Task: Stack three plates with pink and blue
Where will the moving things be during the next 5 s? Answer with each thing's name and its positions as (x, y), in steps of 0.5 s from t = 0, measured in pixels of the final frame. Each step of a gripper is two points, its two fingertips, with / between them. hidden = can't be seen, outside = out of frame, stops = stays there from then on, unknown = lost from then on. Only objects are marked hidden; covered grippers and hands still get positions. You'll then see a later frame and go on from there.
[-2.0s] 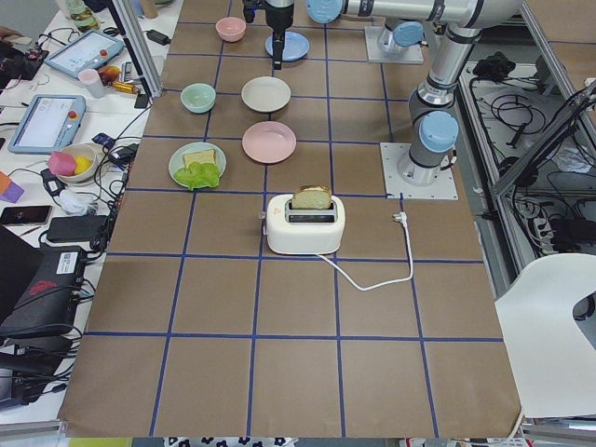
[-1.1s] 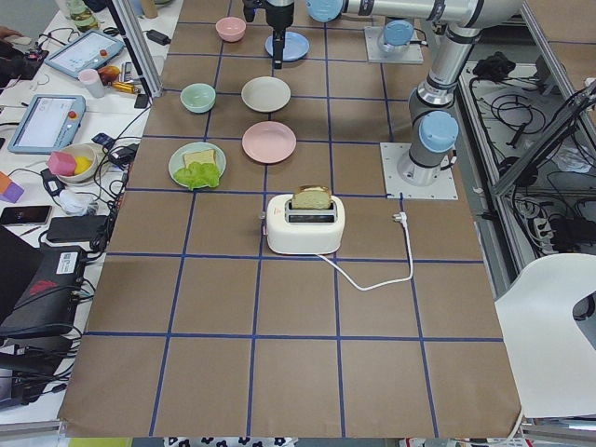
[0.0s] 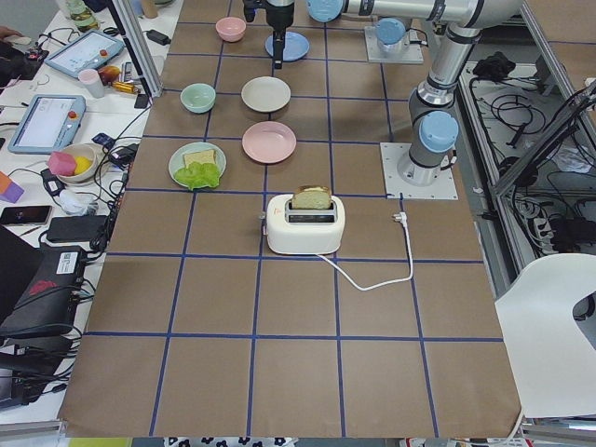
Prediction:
pink plate: (269, 142) (269, 142) (269, 142) (269, 142) (269, 142) (270, 142) (273, 142) (264, 135) (259, 122) (262, 100) (264, 85)
blue plate: (287, 46) (287, 46) (287, 46) (285, 45) (283, 45) (282, 44) (280, 42) (278, 40) (275, 36) (272, 30) (269, 26)
robot's left gripper: (278, 69)/(280, 51) (278, 69)/(280, 51) (279, 70)/(281, 52) (288, 87)/(291, 69) (295, 118)/(299, 102) (289, 132)/(297, 120) (290, 133)/(293, 128) (281, 127)/(281, 126) (265, 97)/(266, 96) (264, 72)/(264, 72) (269, 69)/(269, 69)
robot's right gripper: (285, 32)/(287, 27) (285, 35)/(287, 30) (286, 36)/(287, 31) (286, 37)/(288, 32) (287, 37)/(287, 36) (286, 35)/(286, 35) (285, 33)/(285, 32) (282, 28)/(282, 28) (280, 25)/(280, 25) (277, 20)/(277, 19) (273, 14)/(273, 14)

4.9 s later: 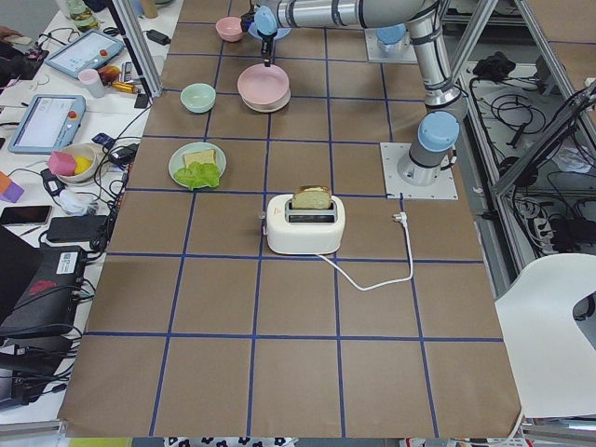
blue plate: (269, 26) (268, 28) (267, 30) (264, 46) (261, 61) (263, 73) (265, 83) (266, 90) stops
robot's left gripper: (268, 68)/(268, 67) (272, 72)/(272, 71) (267, 66)/(269, 60) (256, 66)/(260, 53) (260, 64)/(261, 48) (268, 59)/(269, 42) (277, 65)/(278, 47) stops
robot's right gripper: (273, 15)/(274, 14) (273, 15)/(273, 15) (273, 18)/(273, 18) (272, 29)/(272, 28) (270, 47)/(270, 46) (274, 63)/(274, 63) (273, 67)/(275, 65) (253, 45)/(260, 34) outside outside outside

